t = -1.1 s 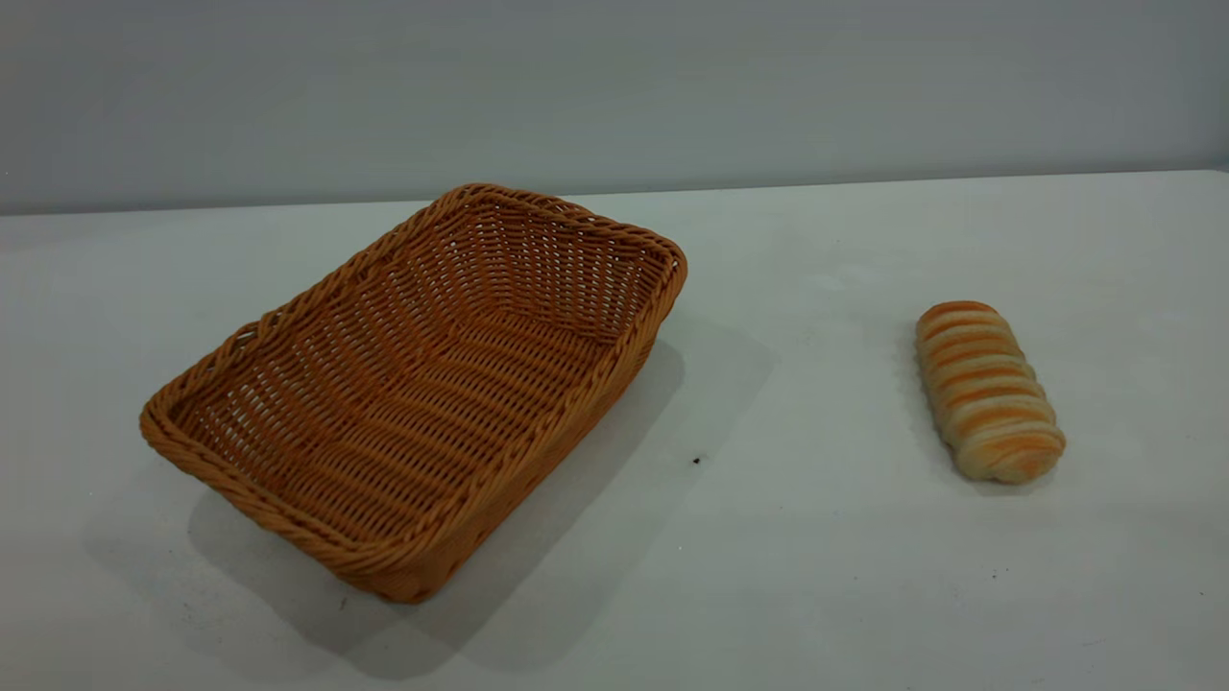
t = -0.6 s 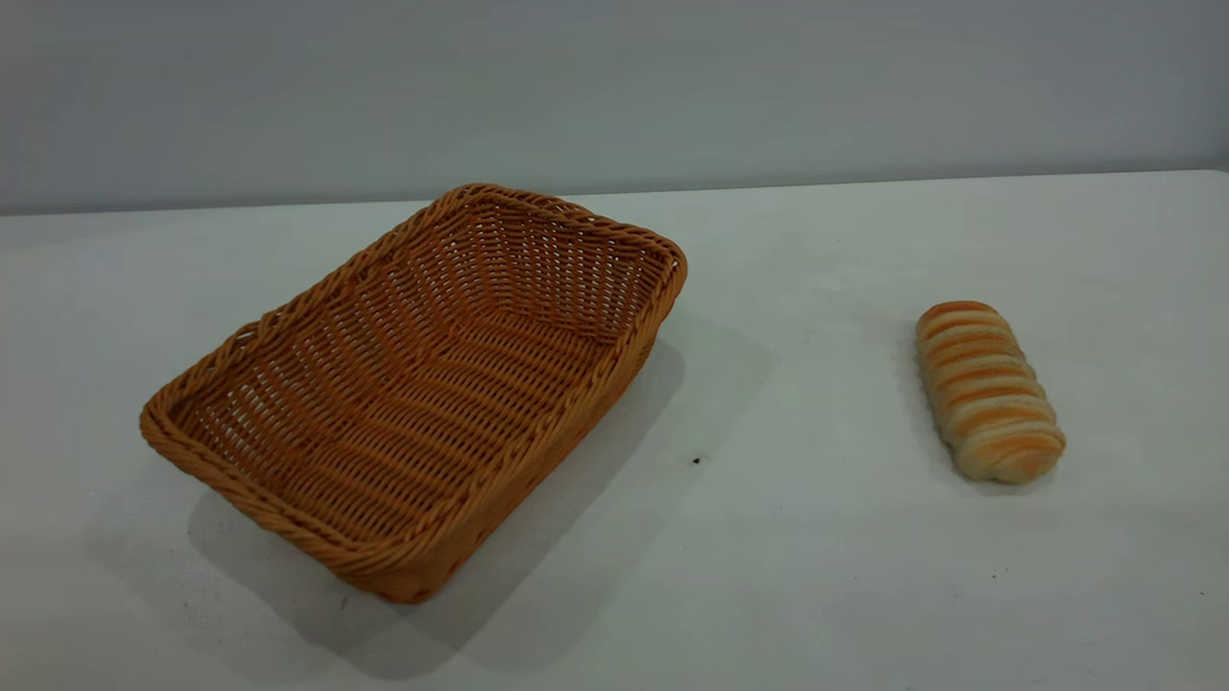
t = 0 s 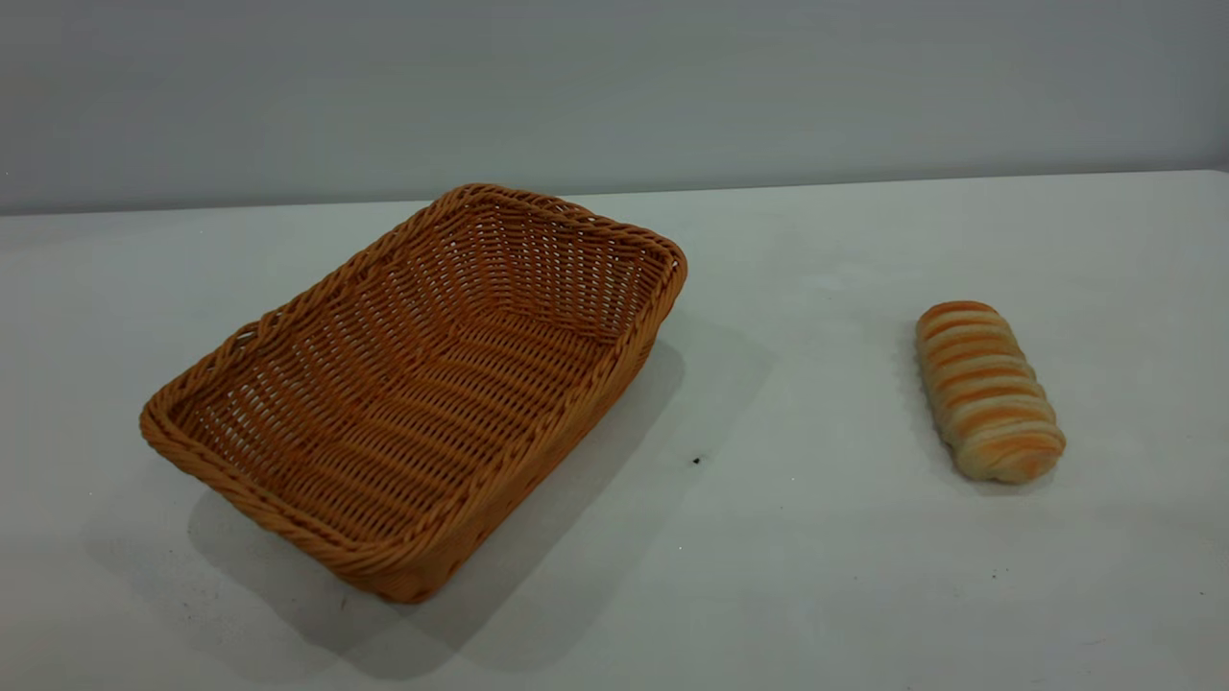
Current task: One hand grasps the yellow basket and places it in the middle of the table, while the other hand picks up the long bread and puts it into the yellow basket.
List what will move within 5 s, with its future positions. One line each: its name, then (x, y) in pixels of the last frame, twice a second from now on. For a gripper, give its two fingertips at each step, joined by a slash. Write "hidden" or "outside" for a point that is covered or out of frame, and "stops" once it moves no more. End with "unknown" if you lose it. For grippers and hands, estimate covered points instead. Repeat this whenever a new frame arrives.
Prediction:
yellow-brown wicker basket: (421, 392) (421, 392) (421, 392) (421, 392) (421, 392) (421, 392) (521, 360) (595, 359) (623, 372) stops
long striped bread: (989, 392) (989, 392) (989, 392) (989, 392) (989, 392) (989, 392) (989, 392) (989, 392) (989, 392) (991, 390) (910, 336)
robot's left gripper: outside outside outside outside/(99, 372) (169, 534)/(255, 469) (254, 583)/(320, 528) (313, 478)/(327, 468) (403, 349)/(417, 347) (422, 404)/(436, 401) (341, 311)/(430, 301) outside
robot's right gripper: outside outside outside (1003, 62)/(1081, 61) (909, 138)/(985, 127) (909, 138)/(984, 127) (963, 149)/(1040, 145) (1039, 197)/(1116, 199) (993, 305)/(1062, 304) (970, 382)/(1012, 381) (1039, 222)/(1045, 222)

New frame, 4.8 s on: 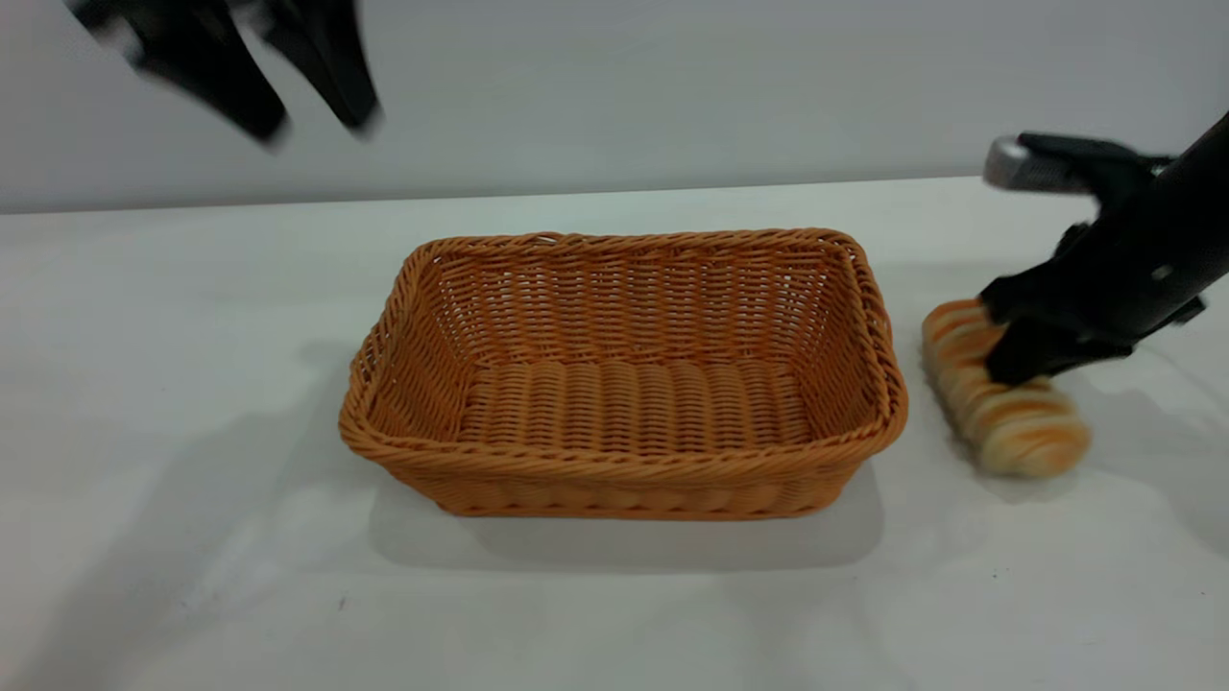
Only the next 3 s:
long striped bread: (1004, 388) (808, 280) (702, 360) (681, 400) stops
robot's left gripper: (279, 128)/(368, 117) outside outside outside outside outside outside
robot's right gripper: (1000, 371)/(1006, 370) (867, 165)/(872, 165) (645, 313)/(699, 295) (1120, 75)/(1185, 52) outside outside outside

